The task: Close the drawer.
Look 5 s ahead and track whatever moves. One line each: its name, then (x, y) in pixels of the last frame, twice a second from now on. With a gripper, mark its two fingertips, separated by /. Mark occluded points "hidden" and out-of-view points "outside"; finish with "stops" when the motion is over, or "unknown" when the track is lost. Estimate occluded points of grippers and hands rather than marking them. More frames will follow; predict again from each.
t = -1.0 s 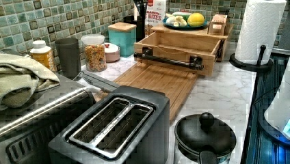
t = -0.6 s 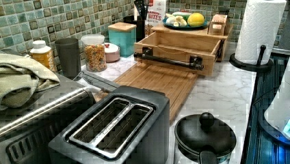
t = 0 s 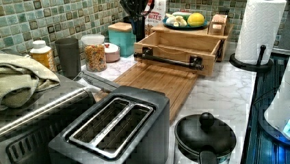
wooden drawer with black handle: (179, 51) (179, 51) (179, 51) (179, 51) (179, 51) (181, 50) (183, 46) (188, 42) (190, 40) stops
black robot gripper: (136, 35)/(135, 33) (141, 49)/(139, 47) (149, 69)/(147, 68) (154, 73)/(152, 72) (160, 74)/(158, 73) (165, 69)/(163, 68) (169, 65)/(167, 64) (175, 59)/(173, 59) (180, 58)/(178, 57) stops

